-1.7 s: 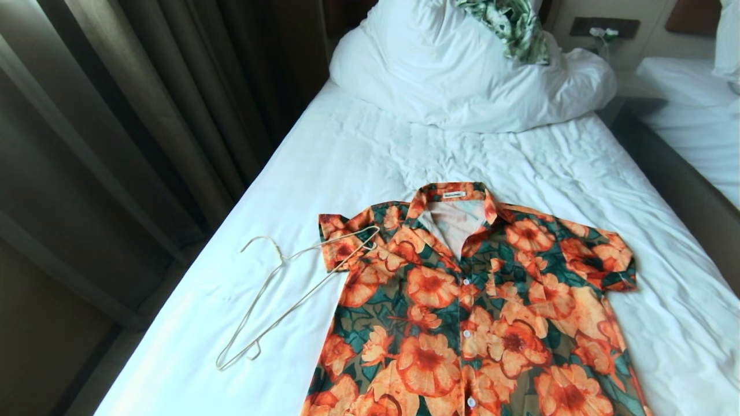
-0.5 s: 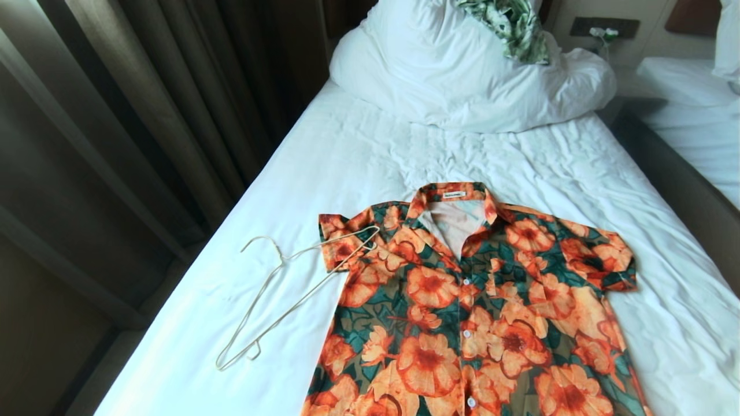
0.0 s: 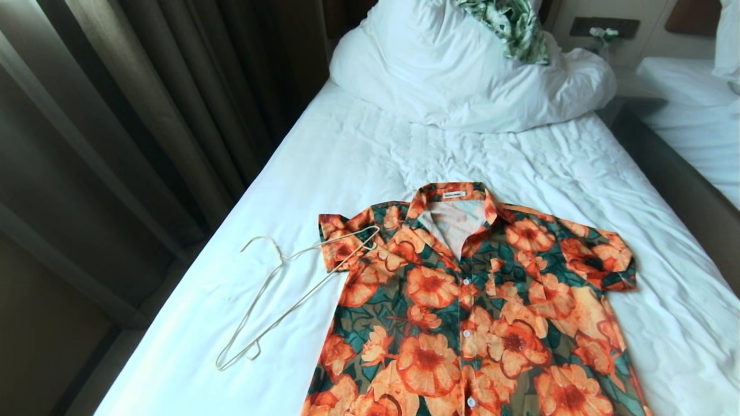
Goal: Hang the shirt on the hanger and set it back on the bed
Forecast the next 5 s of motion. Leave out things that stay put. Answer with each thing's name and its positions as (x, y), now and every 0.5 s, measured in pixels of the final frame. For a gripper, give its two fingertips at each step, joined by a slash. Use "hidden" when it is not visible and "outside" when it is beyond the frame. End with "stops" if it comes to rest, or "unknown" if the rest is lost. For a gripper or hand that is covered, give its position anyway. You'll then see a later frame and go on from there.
robot's left gripper: outside outside (196, 316)/(196, 316) (252, 262)/(253, 262) (243, 269)/(243, 269) (227, 294)/(234, 293) (240, 300)/(254, 301) (269, 305)/(286, 309) (278, 298)/(295, 302) (284, 292)/(300, 291) (288, 292)/(296, 292)

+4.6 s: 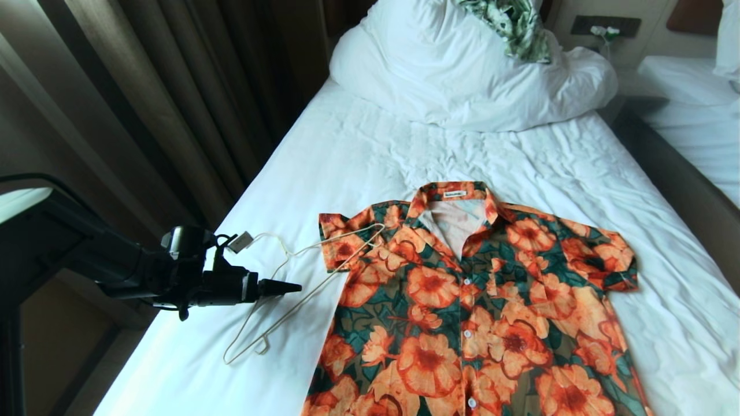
wire clothes hanger: (296, 288) (292, 281) (289, 274) (284, 266) (283, 249) (306, 228) (346, 238) (356, 243) (337, 244) (322, 242) (317, 238)
robot's left gripper: (284, 292)/(300, 291) (290, 293)/(293, 293) (283, 282)/(284, 282) (273, 270)/(273, 270) (270, 260)/(270, 260) (285, 259)/(284, 261) (342, 275)/(343, 278) (341, 283)/(342, 286) (317, 290)/(319, 292) (299, 284)/(301, 286) (299, 280)/(300, 283)

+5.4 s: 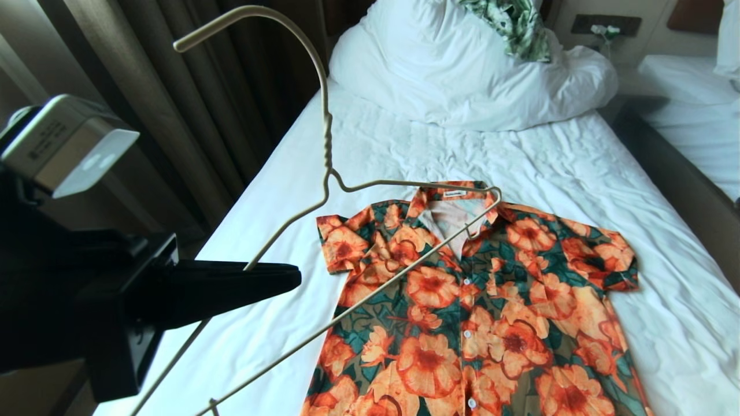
wire clothes hanger: (313, 238) (320, 260) (325, 263) (328, 262) (324, 262) (324, 262) (324, 265) (323, 265) (319, 263) (335, 258) (346, 250)
robot's left gripper: (296, 279)/(297, 282) (299, 301)/(300, 303) (303, 303)/(304, 306) (303, 304)/(304, 307) (300, 305)/(302, 308) (299, 305)/(300, 308) (300, 308)/(301, 311) (298, 308)/(299, 311) (296, 305)/(297, 307) (309, 296)/(310, 299) (344, 262)/(346, 264)
robot's right gripper: (721, 205)/(722, 206) (591, 193)/(592, 193) (521, 202)/(521, 202) (476, 213)/(485, 217) (461, 213)/(488, 223) (450, 208)/(484, 220) (444, 209)/(480, 219) (454, 211)/(478, 215) (469, 206)/(470, 206) (485, 193)/(486, 193) (502, 192)/(503, 192)

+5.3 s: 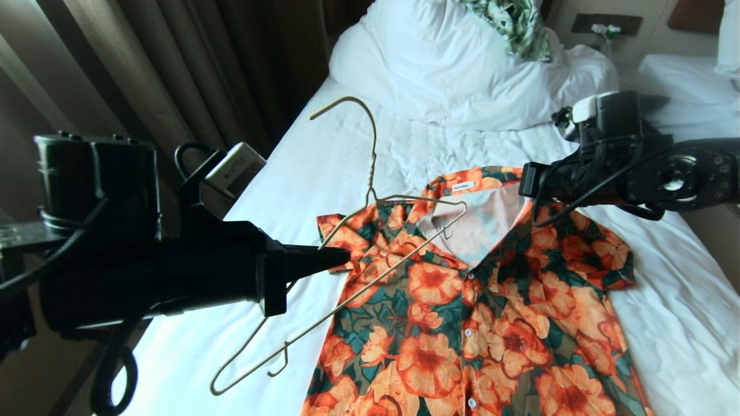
orange floral shirt: (475, 302) (475, 300) (476, 296) (480, 290) (484, 292) (489, 294) (498, 302) (509, 312) (514, 311) (522, 303) (532, 292)
wire clothes hanger: (345, 248) (384, 250) (422, 249) (434, 254) (448, 248) (463, 250) (485, 263) (509, 277) (516, 266) (524, 243) (532, 227)
robot's left gripper: (345, 257)/(347, 258) (364, 248)/(366, 249) (420, 262)/(423, 264) (431, 267)/(433, 268) (450, 264)/(453, 265) (464, 263)/(467, 264) (485, 249)/(488, 250) (517, 266)/(521, 268) (523, 255)/(527, 256) (539, 234)/(544, 235) (548, 218)/(553, 219)
robot's right gripper: (511, 187)/(512, 187) (515, 176)/(517, 177) (504, 173)/(505, 173) (489, 165)/(490, 166) (489, 184)/(490, 184) (526, 193)/(528, 192) (578, 210)/(579, 209) (582, 232)/(583, 231) (575, 248)/(582, 235) (568, 258)/(593, 218) (636, 293)/(646, 248)

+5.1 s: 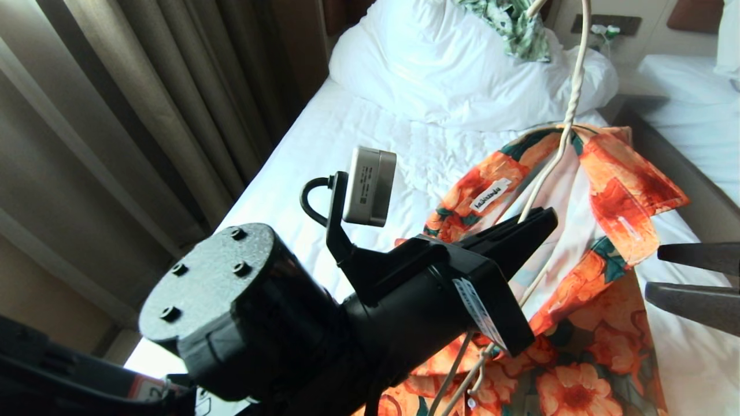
orange floral shirt: (533, 290) (538, 280) (548, 296) (549, 320) (557, 321) (544, 317) (540, 315) (544, 314) (561, 317) (581, 324) (580, 325)
wire clothes hanger: (533, 225) (527, 211) (543, 252) (565, 305) (582, 313) (572, 301) (572, 300) (572, 295) (569, 276) (572, 255) (576, 241)
robot's left gripper: (550, 218)/(555, 219) (539, 201)/(545, 202) (557, 254)/(562, 256) (568, 326)/(573, 330) (580, 332)/(586, 337) (572, 326)/(578, 331) (572, 324)/(579, 329) (570, 318)/(576, 323) (550, 278)/(553, 280) (535, 266)/(546, 272) (446, 226)/(501, 248)
robot's right gripper: (648, 297)/(653, 254) (694, 350)/(696, 307) outside outside outside (646, 230)/(655, 162) (591, 248)/(592, 178) (593, 265)/(573, 198) (620, 260)/(615, 251) (630, 253)/(626, 247) (631, 257)/(627, 251)

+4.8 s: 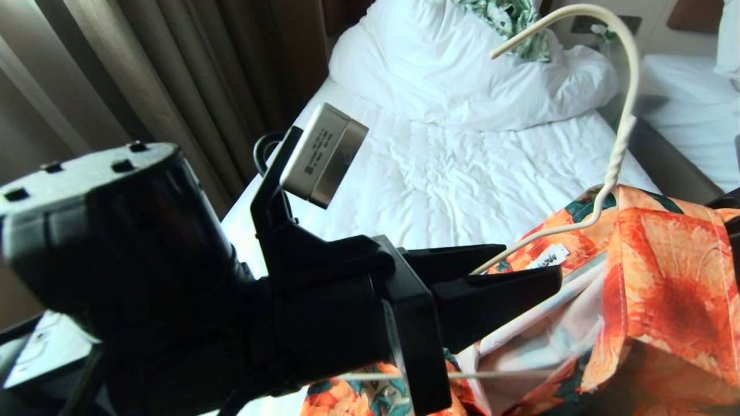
orange floral shirt: (584, 326) (573, 325) (565, 328) (556, 335) (548, 343) (546, 350) stops
wire clothes hanger: (573, 248) (580, 230) (560, 232) (553, 241) (566, 257) (584, 275) (594, 284) (599, 289) (602, 291) (603, 289) (606, 280)
robot's left gripper: (501, 252)/(556, 281) (375, 228)/(421, 242) (373, 248)/(375, 249) (396, 248)/(397, 248) (429, 247)/(430, 247) (468, 300)/(469, 300) (496, 324)/(500, 326) (459, 312)/(497, 331) (457, 307)/(507, 331) (464, 308)/(497, 324) (479, 294)/(479, 294)
robot's right gripper: (635, 259)/(631, 253) (618, 244)/(615, 240) (602, 238)/(601, 235) (563, 247)/(563, 245) (579, 269)/(580, 267) (599, 295)/(600, 294) (603, 318)/(603, 317) (605, 319)/(606, 318) (607, 316)/(608, 315) (609, 315)/(609, 314) (608, 305)/(609, 303)

